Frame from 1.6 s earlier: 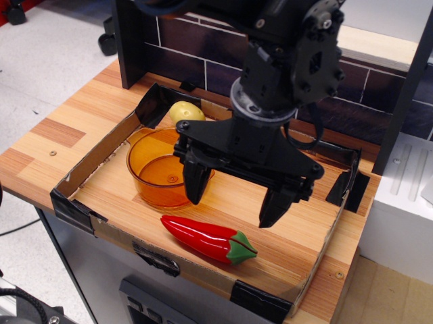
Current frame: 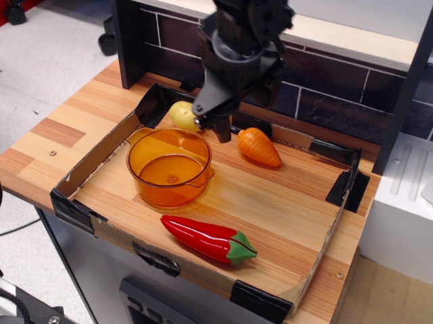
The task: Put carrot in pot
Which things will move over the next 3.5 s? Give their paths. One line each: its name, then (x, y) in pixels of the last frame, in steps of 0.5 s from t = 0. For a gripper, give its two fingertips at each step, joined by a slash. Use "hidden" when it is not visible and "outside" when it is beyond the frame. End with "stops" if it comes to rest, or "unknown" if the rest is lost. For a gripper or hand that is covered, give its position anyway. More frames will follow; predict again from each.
orange toy carrot: (259, 147) (259, 147) (260, 147) (260, 146) (255, 145) (257, 116) (214, 141) (172, 172)
black robot gripper: (225, 142)/(269, 108) (247, 163)/(285, 133) (251, 172)/(286, 144) (252, 176)/(284, 151) (256, 171)/(277, 154) (257, 144)/(281, 125) (209, 155)/(243, 134) (161, 167)/(209, 141)

